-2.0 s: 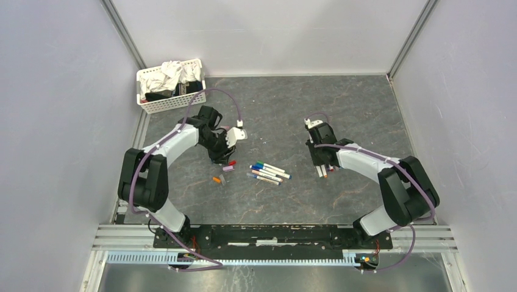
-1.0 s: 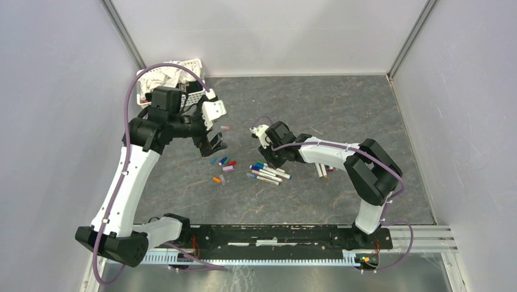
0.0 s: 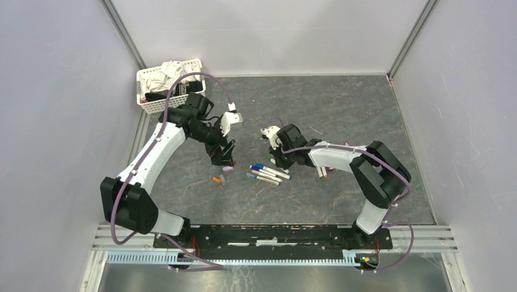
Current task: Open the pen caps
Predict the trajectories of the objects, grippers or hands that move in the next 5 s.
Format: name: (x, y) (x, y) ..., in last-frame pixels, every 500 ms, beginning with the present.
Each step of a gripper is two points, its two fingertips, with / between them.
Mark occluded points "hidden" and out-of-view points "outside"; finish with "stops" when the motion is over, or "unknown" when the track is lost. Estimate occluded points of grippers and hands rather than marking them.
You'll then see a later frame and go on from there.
white marker with green tip: (278, 165) (267, 166) (261, 176) (260, 177) (259, 177) (260, 177) (260, 177) (278, 175) (299, 165) (307, 165) (308, 166)
green marker cap: (269, 157) (256, 160) hidden hidden hidden hidden hidden hidden hidden (228, 162) (230, 163)
robot's left gripper: (228, 147)/(234, 164) (240, 156)/(242, 176) (247, 161)/(246, 178) (246, 174)/(246, 176) (247, 175)/(247, 177) (247, 172)/(246, 180) (246, 176)/(245, 178) (236, 159)/(236, 160) (230, 156)/(230, 157) (230, 155)/(231, 159) (231, 147)/(235, 159)
robot's right gripper: (279, 163)/(279, 163) (267, 162)/(267, 162) (260, 175)/(260, 175) (257, 174)/(257, 174) (252, 179)/(253, 176) (252, 178)/(252, 178) (252, 177)/(253, 177) (269, 175)/(269, 174) (297, 161)/(297, 161) (307, 158)/(309, 158) (301, 159)/(306, 158)

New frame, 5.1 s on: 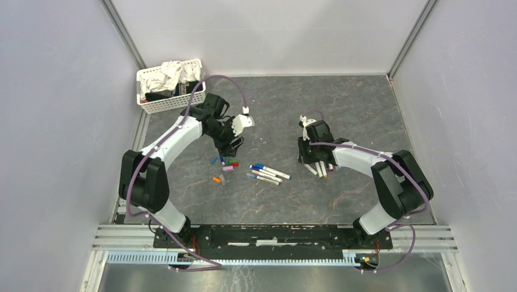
white marker with blue tip: (273, 171) (273, 171) (272, 173) (272, 173) (273, 173) (273, 171) (266, 174) (256, 181) (259, 179) (268, 180) (282, 182)
blue marker cap: (259, 166) (259, 166) (259, 166) (259, 166) (261, 166) (261, 162) (254, 164) (241, 173) (242, 173) (239, 166) (231, 153)
robot's left gripper: (231, 143)/(236, 156) (229, 131)/(237, 150) (229, 129)/(236, 149) (229, 128)/(237, 147) (228, 124)/(237, 144) (233, 135)/(239, 155) (236, 154)/(237, 173) (243, 166)/(240, 181) (241, 176)/(240, 178) (241, 175)/(241, 177) (227, 152)/(227, 154)
robot's right gripper: (299, 160)/(304, 159) (280, 165)/(285, 162) (279, 173)/(284, 169) (271, 171)/(278, 165) (274, 175)/(278, 172) (276, 172)/(277, 171) (261, 173)/(261, 173) (253, 180)/(253, 180) (254, 180)/(255, 177) (248, 178)/(248, 178) (269, 181)/(269, 180)

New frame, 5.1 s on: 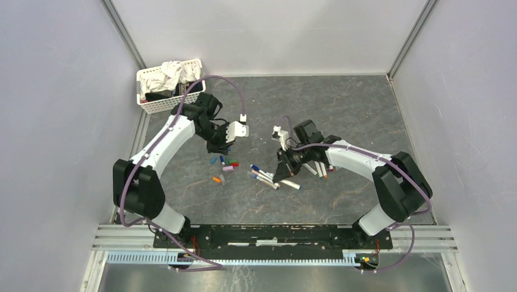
white marker with blue tip: (286, 182) (315, 163) (326, 163) stops
robot's left gripper: (228, 151)/(228, 153) (232, 153)/(232, 155) (231, 149)/(234, 158) (229, 128)/(235, 147) (222, 121)/(231, 138) (200, 108)/(214, 120) (183, 105)/(203, 117) (185, 115)/(203, 125) (187, 117)/(205, 127) (189, 120)/(207, 130) (191, 122)/(208, 131)
robot's right gripper: (275, 179)/(275, 179) (316, 153)/(317, 153) (320, 154)/(324, 153) (319, 152)/(325, 151) (282, 166)/(286, 163) (263, 167)/(266, 164) (264, 168)/(267, 165) (260, 165)/(265, 160) (263, 169)/(266, 166) (263, 167)/(268, 162) (262, 174)/(266, 170)

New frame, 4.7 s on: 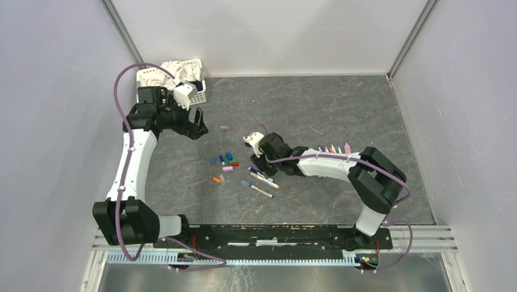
short white marker with dark blue tip: (261, 174) (261, 173) (262, 172) (257, 177) (255, 177) (255, 177) (260, 176) (277, 177) (302, 164) (310, 162) (311, 163)
dark blue marker cap: (253, 169) (253, 169) (254, 166) (248, 172) hidden hidden hidden hidden hidden (244, 156) (243, 156)
robot's left gripper: (190, 121)/(207, 130) (191, 122)/(208, 132) (220, 148)/(227, 166) (240, 162)/(237, 184) (244, 171)/(242, 177) (244, 174)/(243, 177) (245, 168)/(244, 171) (227, 148)/(226, 151) (235, 154)/(235, 157) (237, 149)/(238, 163) (236, 133)/(241, 150)
robot's right gripper: (261, 171)/(265, 166) (263, 173)/(266, 169) (268, 172)/(268, 172) (257, 179)/(257, 179) (252, 177)/(252, 177) (250, 180)/(251, 179) (255, 176)/(255, 176) (274, 189)/(274, 189) (303, 158)/(303, 158) (310, 160)/(310, 160) (305, 160)/(313, 158)

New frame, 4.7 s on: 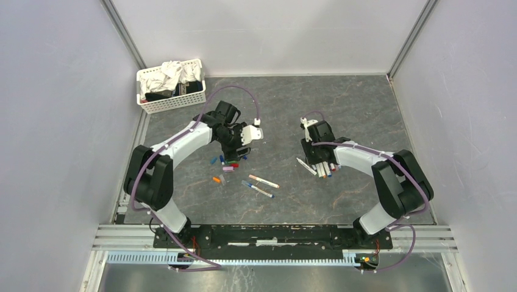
white pen with peach ends: (264, 181) (264, 181) (265, 180) (265, 176) (265, 172) (261, 175) (258, 179) (256, 180) (260, 180) (283, 179) (307, 170)
peach pen cap: (252, 177) (252, 177) (253, 174) (254, 170) (254, 165) (250, 170) (246, 174) (244, 176) (245, 175) hidden hidden
robot's left gripper: (237, 144)/(240, 159) (230, 123)/(239, 142) (224, 127)/(234, 145) (229, 145)/(236, 163) (242, 160)/(240, 179) (243, 168)/(241, 177) (242, 175)/(241, 178) (242, 179)/(242, 179) (243, 172)/(243, 173) (229, 153)/(229, 153) (234, 158)/(234, 159)
robot's right gripper: (307, 160)/(312, 159) (286, 162)/(295, 156) (269, 185)/(274, 178) (272, 179)/(272, 179) (265, 173)/(265, 173) (260, 182)/(260, 182) (259, 182)/(259, 182) (253, 185)/(255, 181) (255, 181)/(255, 181) (280, 178)/(281, 177) (315, 157)/(316, 156)

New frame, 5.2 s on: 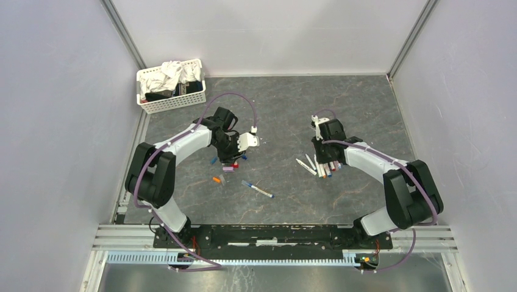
white pen with light blue cap: (258, 189) (258, 189) (258, 189) (258, 189) (261, 184) (253, 188) (248, 193) (250, 192) (253, 187) (248, 178) (247, 177)
robot's left gripper: (233, 156)/(234, 163) (235, 132)/(239, 152) (217, 108)/(231, 128) (218, 115)/(230, 134) (229, 138)/(235, 159) (237, 159)/(232, 180) (237, 172)/(229, 189) (237, 168)/(231, 184) (241, 161)/(235, 182) (241, 172)/(234, 191) (239, 177)/(238, 179)
robot's right gripper: (318, 159)/(321, 158) (316, 158)/(323, 156) (276, 176)/(285, 167) (265, 193)/(269, 187) (270, 190)/(270, 190) (262, 190)/(262, 190) (258, 196)/(258, 196) (259, 194)/(259, 194) (264, 188)/(264, 188) (256, 178)/(256, 178) (255, 178)/(255, 178)

